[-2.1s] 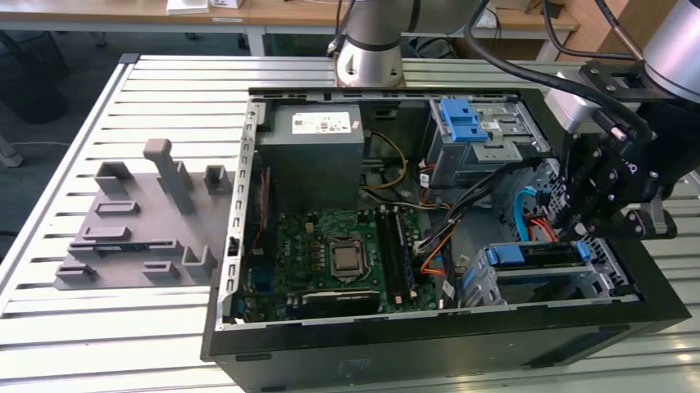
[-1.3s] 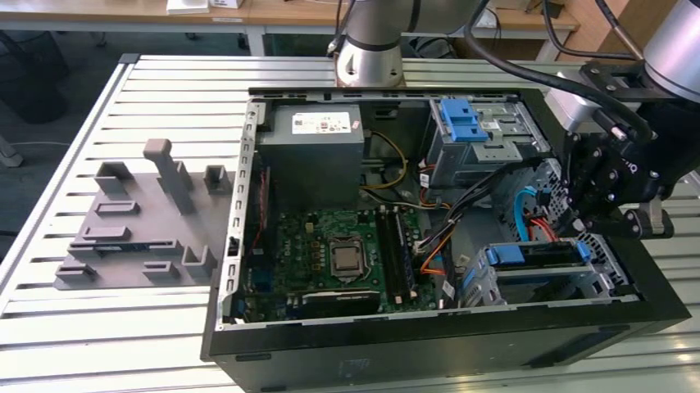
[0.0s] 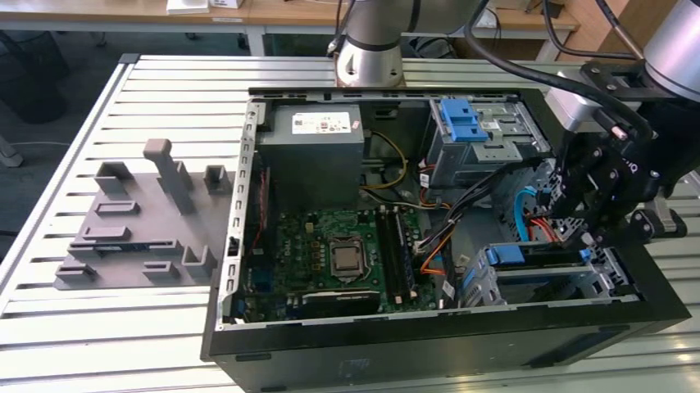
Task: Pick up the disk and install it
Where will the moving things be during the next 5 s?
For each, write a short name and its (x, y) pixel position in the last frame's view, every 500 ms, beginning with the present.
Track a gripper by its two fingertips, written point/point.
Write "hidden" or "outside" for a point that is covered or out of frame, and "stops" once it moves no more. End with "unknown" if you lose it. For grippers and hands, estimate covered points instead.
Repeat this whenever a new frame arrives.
gripper: (561, 219)/(574, 244) (559, 213)/(578, 248) (560, 215)/(577, 246) (563, 224)/(571, 238) (567, 231)/(568, 231) (568, 231)/(568, 231) (568, 230)/(568, 231) (567, 230)/(567, 231) (557, 231)/(558, 231) (551, 231)/(551, 232) (545, 232)/(545, 232)

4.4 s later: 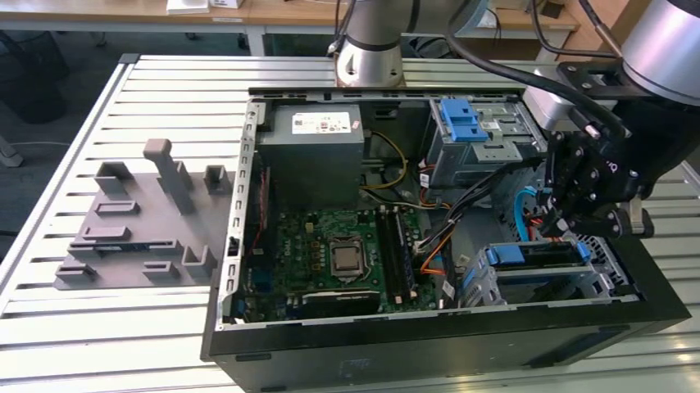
gripper: (552, 231)/(552, 232) (546, 231)/(547, 232) (540, 232)/(541, 232) (541, 231)/(541, 231) (542, 229)/(542, 230) (543, 228)/(543, 228) (543, 227)/(543, 227) (543, 225)/(543, 226) (543, 224)/(543, 224) (539, 215)/(539, 216) (537, 210)/(537, 210)

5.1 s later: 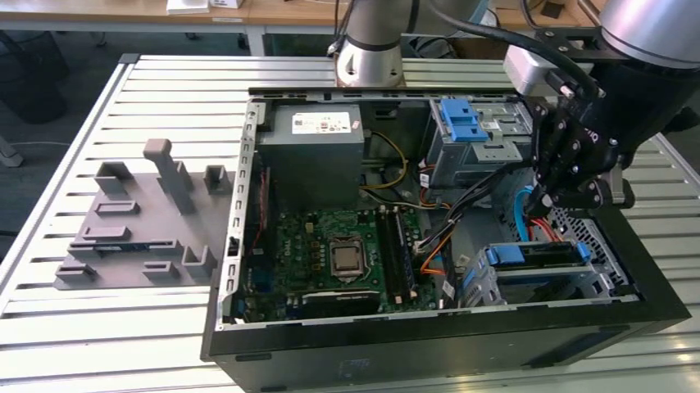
gripper: (537, 209)/(537, 210) (537, 203)/(538, 204) (536, 197)/(537, 198) (536, 191)/(536, 191) (533, 187)/(534, 187) (538, 192)/(538, 192) (540, 190)/(540, 191) (537, 185)/(543, 194) (537, 184)/(543, 193) stops

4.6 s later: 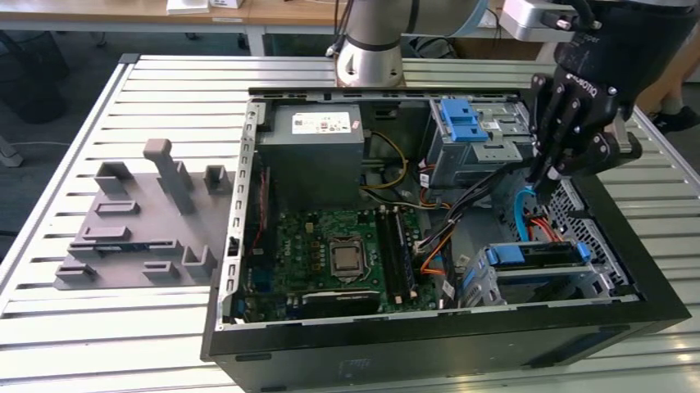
gripper: (538, 181)/(544, 190) (538, 180)/(544, 189) (540, 182)/(546, 191) (539, 188)/(545, 197) (537, 190)/(547, 204) (536, 194)/(546, 207) (538, 201)/(541, 204) (533, 194)/(535, 198) (532, 198)/(535, 202) (534, 206)/(537, 210) (535, 207)/(537, 211)

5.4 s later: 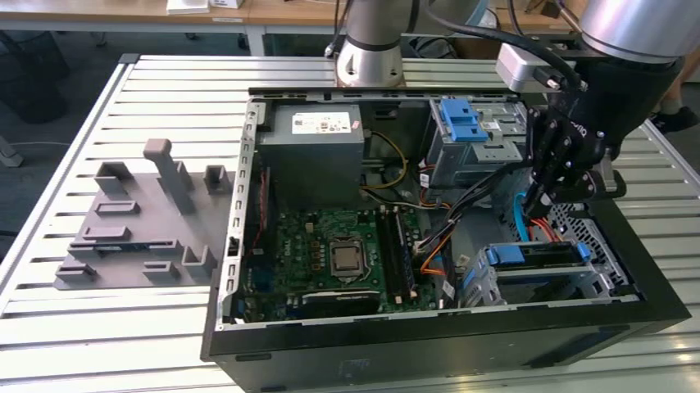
gripper: (535, 207)/(537, 211) (535, 208)/(537, 212) (534, 209)/(536, 213) (534, 209)/(536, 214) (534, 212)/(536, 216) (535, 218)/(537, 223) (536, 222)/(538, 227) (536, 224)/(539, 228) stops

